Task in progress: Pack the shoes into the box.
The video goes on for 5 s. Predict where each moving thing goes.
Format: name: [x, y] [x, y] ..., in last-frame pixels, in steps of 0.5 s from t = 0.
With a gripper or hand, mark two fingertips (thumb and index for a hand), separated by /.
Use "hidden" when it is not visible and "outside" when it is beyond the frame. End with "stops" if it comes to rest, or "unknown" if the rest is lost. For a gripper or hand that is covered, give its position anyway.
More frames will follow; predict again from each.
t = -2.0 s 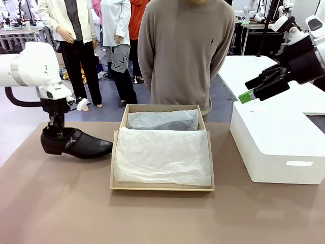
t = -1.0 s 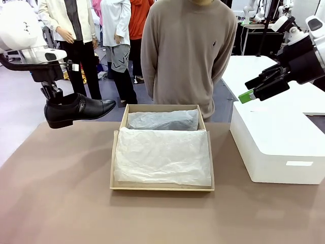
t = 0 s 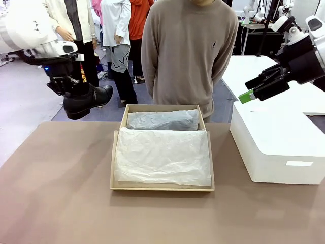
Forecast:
black leather shoe: [86, 100] [93, 102] [99, 105] [104, 102] [108, 97] [117, 97] [126, 97] [135, 97] [147, 98] [154, 99] [155, 100]
robot's left gripper: [73, 105]/[72, 104] [90, 107]/[89, 107] [93, 107]/[92, 107] [93, 108]/[92, 108] [101, 98]/[100, 99] [131, 98]/[130, 99] [136, 99]/[135, 100] [137, 100]/[137, 100] [153, 101]/[153, 102] [166, 104]/[166, 104] [168, 105]/[167, 105]

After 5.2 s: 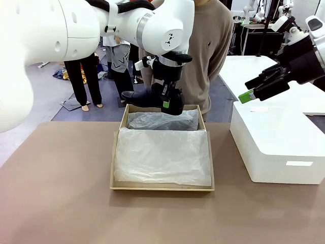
black leather shoe: [155, 101] [161, 104] [165, 107] [166, 110] [166, 114] [166, 117] [166, 119] [165, 120] [165, 130] stops
robot's left gripper: [168, 105]/[167, 106] [174, 108]/[174, 108] [183, 110]/[183, 111] [183, 114]/[183, 114] [185, 120]/[185, 121] [184, 121]/[184, 122] [183, 123]/[183, 124] [182, 126]/[182, 127] [182, 123]/[181, 127] [183, 108]/[182, 118] [184, 107]/[183, 119]

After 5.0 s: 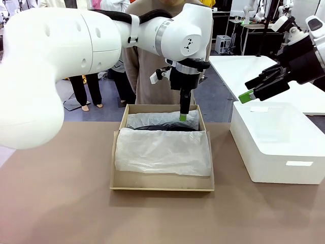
white tissue paper: [163, 152] [163, 152] [163, 152] [163, 152] [163, 152] [163, 152] [163, 152] [162, 152] [162, 152] [162, 152] [162, 143]
hand on the right: outside outside outside outside outside [185, 93]/[190, 98] [175, 114]/[178, 118] [170, 125]/[172, 130] [170, 134]/[175, 142] [171, 143]/[179, 159] [172, 138]/[179, 154]
robot's left gripper: [184, 107]/[183, 119] [184, 107]/[183, 119] [185, 105]/[183, 118] [171, 95]/[159, 104] [150, 85]/[127, 89] [142, 87]/[117, 90] [144, 87]/[119, 90] [133, 85]/[108, 85] [105, 87]/[86, 83] [83, 98]/[79, 90] [86, 98]/[80, 90]

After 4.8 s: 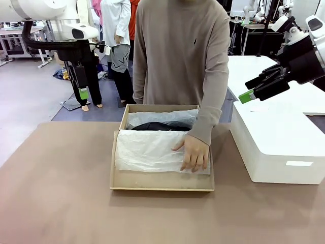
white tissue paper: [162, 151] [161, 131] [162, 123] [163, 118] [163, 121] stops
hand on the left: outside outside outside [146, 108]/[142, 112] [152, 107]/[148, 109] [154, 111]/[150, 115] [147, 116]/[143, 117] [164, 62]/[162, 71] [172, 80]/[170, 89] outside outside
hand on the right: [172, 149]/[181, 169] [173, 120]/[175, 130] [172, 110]/[171, 117] [170, 106]/[168, 110] [163, 102]/[163, 110] [155, 101]/[155, 109] [161, 100]/[164, 114] [200, 77]/[207, 80] [208, 104]/[211, 108] outside outside
robot's left gripper: [85, 98]/[80, 90] [84, 99]/[81, 92] [83, 94]/[85, 90] [87, 97]/[87, 97] [86, 97]/[86, 97] [87, 98]/[87, 98] [87, 105]/[87, 105] [88, 110]/[88, 110] [88, 110]/[88, 110] [89, 114]/[89, 114] [94, 122]/[94, 122]

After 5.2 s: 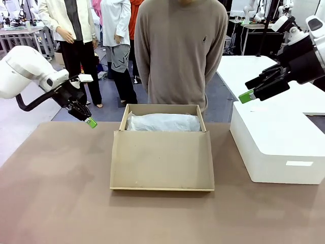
robot's left gripper: [96, 125]/[96, 125] [99, 136]/[99, 136] [100, 137]/[100, 137] [101, 139]/[101, 139] [107, 146]/[107, 146] [111, 150]/[111, 150] [116, 154]/[116, 154] [118, 157]/[118, 157] [121, 158]/[121, 158] [122, 158]/[122, 158] [121, 155]/[121, 155]

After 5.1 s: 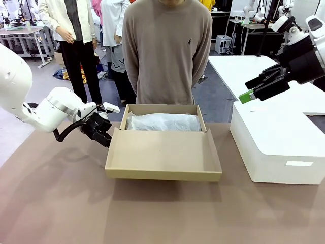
cardboard shoebox lid: [163, 156] [165, 142] [167, 121] [165, 111] [163, 114] [163, 117] stops
robot's left gripper: [121, 153]/[121, 153] [123, 143]/[123, 143] [124, 132]/[124, 132] [125, 118]/[125, 118] [126, 113]/[126, 113] [129, 115]/[129, 115] [128, 114]/[128, 114] [124, 114]/[124, 114] [115, 111]/[115, 109] [114, 99]/[111, 92] [113, 92]/[107, 86]
robot's right gripper: [247, 87]/[241, 99] [247, 87]/[241, 99] [247, 87]/[241, 99] [247, 87]/[241, 99] [247, 87]/[241, 99] [247, 87]/[241, 99] [247, 87]/[241, 99] [246, 87]/[240, 99] [223, 78]/[216, 87] [199, 83]/[194, 87] [188, 90]/[188, 90]

